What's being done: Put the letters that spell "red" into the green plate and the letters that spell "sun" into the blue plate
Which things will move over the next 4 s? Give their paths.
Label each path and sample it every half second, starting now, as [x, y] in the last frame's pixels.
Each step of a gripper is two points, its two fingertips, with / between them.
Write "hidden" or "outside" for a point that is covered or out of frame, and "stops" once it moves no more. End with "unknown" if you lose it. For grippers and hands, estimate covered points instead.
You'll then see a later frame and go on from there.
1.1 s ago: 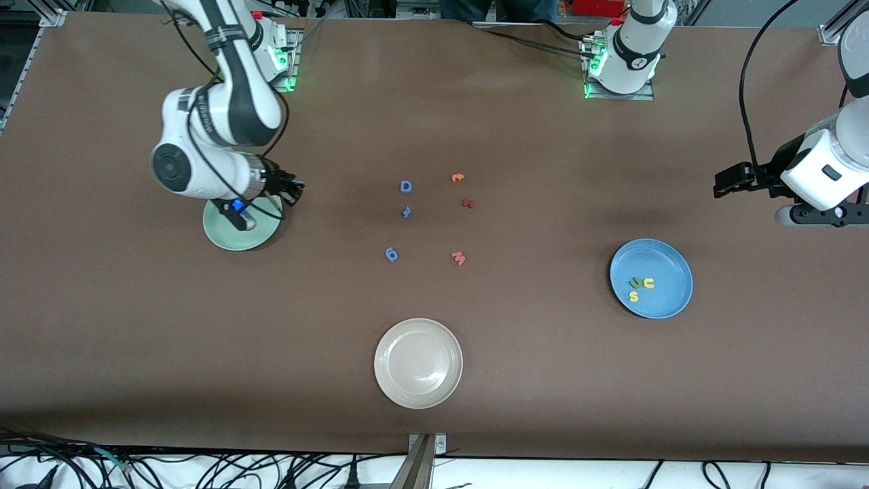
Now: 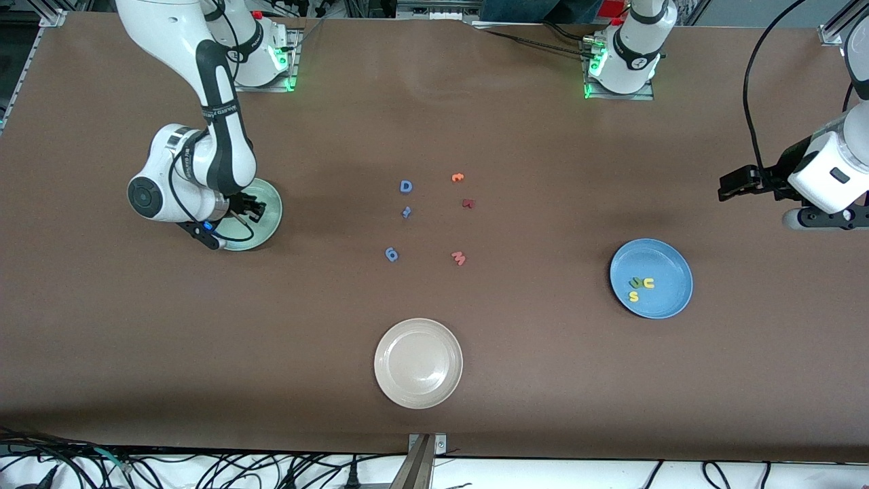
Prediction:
robot's right gripper: [255, 200]/[263, 206] [249, 198]/[271, 213] [203, 198]/[234, 217] [142, 196]/[180, 211] [111, 195]/[152, 208] [110, 199]/[149, 210] [93, 201]/[135, 209] [74, 205]/[119, 209] [73, 220]/[120, 222]

